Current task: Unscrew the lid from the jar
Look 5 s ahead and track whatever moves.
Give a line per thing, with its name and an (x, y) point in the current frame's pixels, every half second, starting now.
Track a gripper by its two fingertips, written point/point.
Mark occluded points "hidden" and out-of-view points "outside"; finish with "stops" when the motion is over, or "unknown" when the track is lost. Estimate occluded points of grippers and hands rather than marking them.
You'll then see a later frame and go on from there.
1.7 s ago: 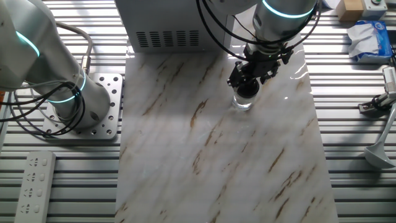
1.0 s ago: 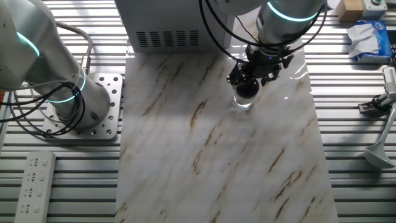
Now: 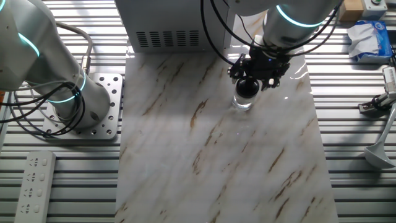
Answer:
gripper: (236, 82)/(261, 89) (237, 80)/(261, 92) (238, 77)/(259, 95) (241, 76)/(257, 96) (244, 78)/(252, 96) (245, 77)/(250, 96) (244, 76)/(252, 97) (244, 77)/(251, 96) (243, 78)/(252, 95) (241, 79)/(254, 95) (240, 80)/(256, 93)

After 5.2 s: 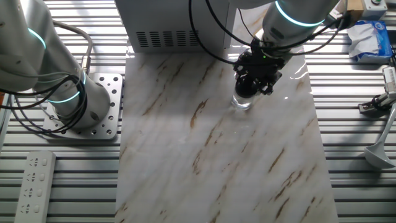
gripper: (240, 80)/(256, 93) (238, 82)/(257, 91) (238, 83)/(258, 90) (238, 84)/(258, 88) (238, 86)/(258, 87) (238, 86)/(258, 86) (238, 87)/(258, 86) (238, 86)/(258, 86) (234, 85)/(263, 86) (234, 84)/(263, 87) (236, 81)/(260, 91)

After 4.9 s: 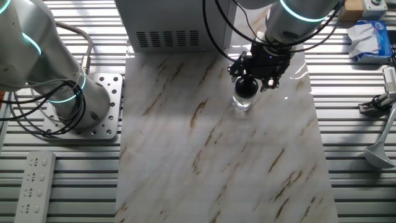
gripper: (235, 81)/(261, 90) (237, 79)/(259, 93) (238, 77)/(258, 95) (239, 76)/(257, 96) (241, 75)/(256, 97) (242, 75)/(255, 97) (242, 75)/(255, 97) (243, 78)/(253, 95) (241, 79)/(254, 94) (240, 80)/(256, 93) (239, 81)/(257, 92)

